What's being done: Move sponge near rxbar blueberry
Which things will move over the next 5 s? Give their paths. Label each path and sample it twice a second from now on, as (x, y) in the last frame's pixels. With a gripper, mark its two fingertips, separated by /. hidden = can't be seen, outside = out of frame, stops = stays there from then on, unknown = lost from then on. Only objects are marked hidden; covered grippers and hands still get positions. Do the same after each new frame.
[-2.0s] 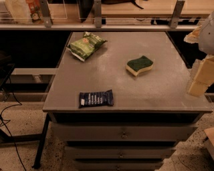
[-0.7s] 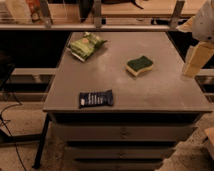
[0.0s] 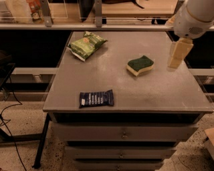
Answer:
robot gripper with yellow fingers: (171, 70)/(166, 25) (160, 63)/(153, 23) (152, 60)/(144, 25) (151, 60)/(140, 26) (151, 60)/(140, 26) (151, 60)/(140, 26) (151, 60)/(140, 26) (149, 60)/(138, 26) (146, 60)/(133, 25) (146, 60)/(130, 24) (150, 61)/(132, 25)

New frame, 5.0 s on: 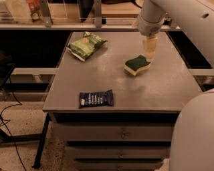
green and yellow sponge: (137, 65) (137, 65) (137, 65) (137, 65) (137, 65) (137, 65) (137, 65) (132, 60) (131, 58) stops
robot gripper with yellow fingers: (150, 61)/(132, 25) (155, 65)/(135, 30) (157, 68)/(138, 34) (159, 70)/(140, 39) (158, 71)/(141, 41) (156, 71)/(140, 44) (152, 69)/(139, 48) (148, 65)/(138, 47) (148, 65)/(136, 44) (149, 66)/(132, 41) (146, 64)/(126, 37)

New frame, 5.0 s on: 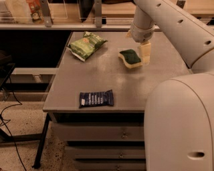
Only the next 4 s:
green and yellow sponge: (131, 58) (131, 58) (131, 58) (131, 58) (130, 58) (129, 58) (127, 57) (123, 64) (122, 73)
robot gripper with yellow fingers: (146, 64)/(126, 37) (143, 66)/(124, 41) (142, 67)/(126, 44) (142, 67)/(127, 47) (141, 66)/(128, 48) (140, 65)/(127, 48) (138, 63)/(124, 47) (136, 70)/(121, 52) (137, 79)/(118, 60)

